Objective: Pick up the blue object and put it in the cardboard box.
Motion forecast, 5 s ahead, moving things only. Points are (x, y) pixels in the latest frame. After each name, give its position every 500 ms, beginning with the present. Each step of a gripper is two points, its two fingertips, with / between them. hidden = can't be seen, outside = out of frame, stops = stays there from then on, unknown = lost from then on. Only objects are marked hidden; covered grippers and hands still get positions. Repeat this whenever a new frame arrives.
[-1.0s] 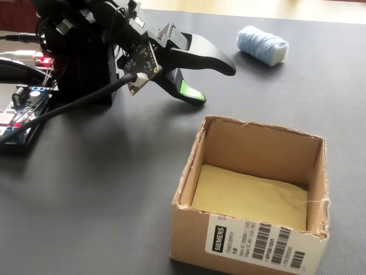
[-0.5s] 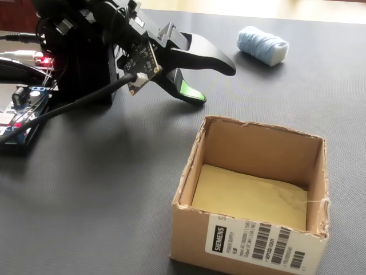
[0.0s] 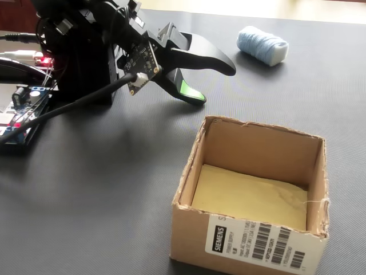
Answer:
light blue yarn spool: (263, 46) (263, 46) (263, 46) (263, 46) (263, 46) (263, 46) (263, 46) (263, 46) (264, 46) (265, 39) (252, 46)
black robot gripper: (204, 101)/(233, 73) (204, 101)/(233, 73) (204, 101)/(233, 73) (200, 91)/(228, 60) (196, 78)/(221, 44) (201, 64)/(225, 29) (231, 31)/(259, 0) (245, 46)/(276, 22) (249, 56)/(273, 41) (251, 47)/(277, 28) (241, 56)/(267, 38)

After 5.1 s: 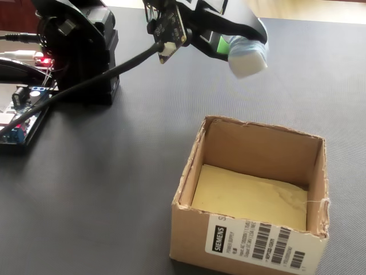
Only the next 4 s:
light blue yarn spool: (248, 48) (274, 74) (274, 113) (264, 221) stops
black robot gripper: (238, 59)/(265, 41) (265, 80)/(287, 74) (266, 112)/(285, 111) (276, 106)/(307, 65) (232, 88)/(260, 47) (206, 100)/(236, 67) (204, 100)/(233, 69) stops

